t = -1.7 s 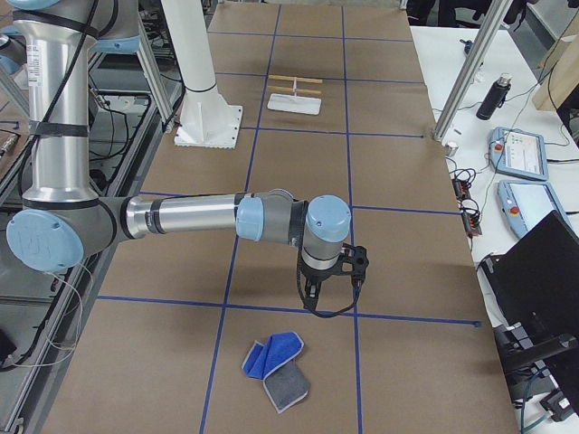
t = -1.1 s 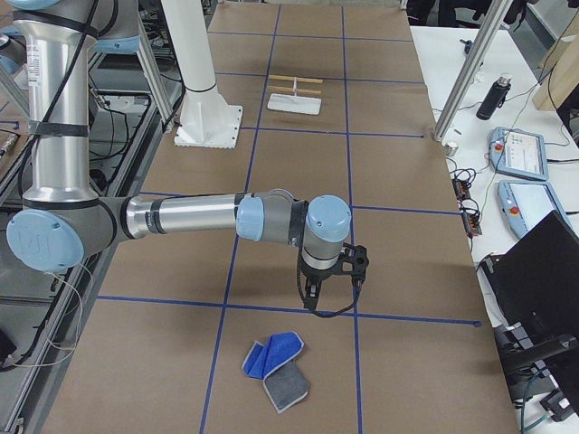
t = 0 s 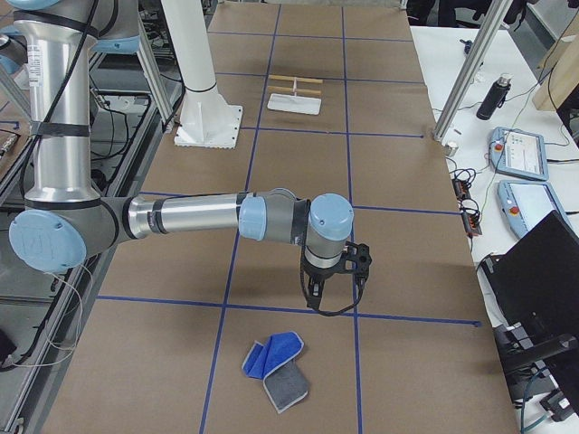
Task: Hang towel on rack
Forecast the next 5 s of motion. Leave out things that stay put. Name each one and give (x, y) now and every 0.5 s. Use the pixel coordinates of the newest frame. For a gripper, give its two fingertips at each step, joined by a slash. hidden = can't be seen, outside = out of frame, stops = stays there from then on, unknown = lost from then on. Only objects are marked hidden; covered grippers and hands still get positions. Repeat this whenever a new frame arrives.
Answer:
blue and grey towel: (278, 370) (278, 370) (278, 370) (278, 370) (278, 370) (278, 370) (277, 371) (293, 360) (319, 342) (345, 323) (367, 276)
robot's right gripper: (316, 269)/(313, 301) (313, 277)/(309, 309) (313, 321)/(312, 356) (312, 349)/(311, 384) (302, 355)/(299, 390) (298, 357)/(297, 391) (297, 362)/(296, 394) (297, 378)/(297, 385) (316, 363)/(316, 365) (359, 319)/(359, 321) (394, 230)/(394, 232)

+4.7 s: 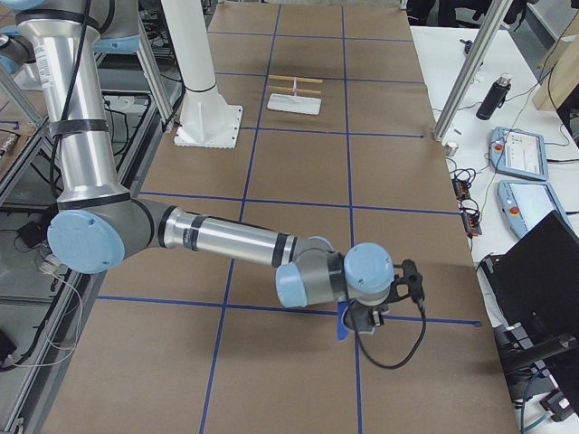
blue and grey towel: (356, 316) (376, 248) (358, 190) (336, 134) (326, 114) (322, 111) (321, 110) (320, 109) (320, 109) (321, 110) (334, 110)
robot's left gripper: outside outside/(354, 6) (359, 25)/(368, 29) (355, 49)/(368, 50) (346, 73)/(362, 70) (333, 85)/(350, 81) (329, 94)/(345, 89) (331, 97)/(341, 94) (336, 96)/(336, 96) (336, 95)/(336, 95) (338, 82)/(338, 82)
robot's right gripper: (380, 287)/(381, 289) (391, 190)/(391, 192) (373, 131)/(373, 133) (346, 106)/(346, 107) (333, 97)/(333, 98) (331, 97)/(331, 98) (330, 95)/(330, 96) (329, 95)/(329, 96) (329, 95)/(329, 96) (328, 95)/(328, 97) (326, 95)/(328, 112)

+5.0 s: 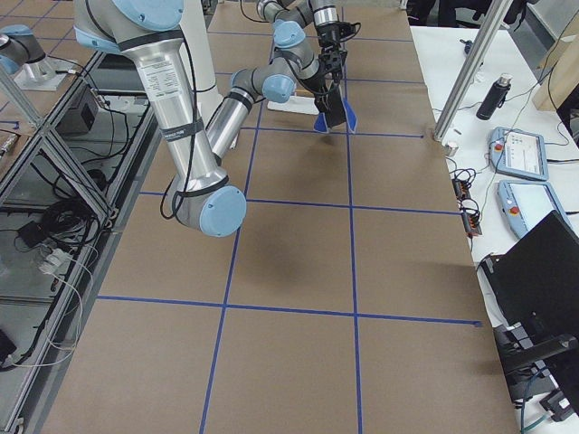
blue and grey towel: (335, 110) (319, 105) (302, 96) (288, 87) (291, 82) (293, 84) (293, 91) stops
robot's left gripper: (338, 83)/(338, 83) (328, 68)/(328, 68) (306, 61)/(306, 61) (294, 61)/(294, 61) (300, 51)/(300, 51) (308, 44)/(308, 44) (313, 48)/(316, 48) (330, 27)/(336, 29) outside/(337, 1) outside outside
robot's right gripper: (326, 95)/(328, 111) (329, 112)/(333, 131) (335, 132)/(341, 151) (340, 137)/(345, 157) (342, 138)/(347, 158) (342, 139)/(348, 159) (344, 140)/(350, 160) (352, 168)/(359, 189) (345, 212)/(350, 237) (350, 247)/(356, 274) (338, 278)/(336, 310)

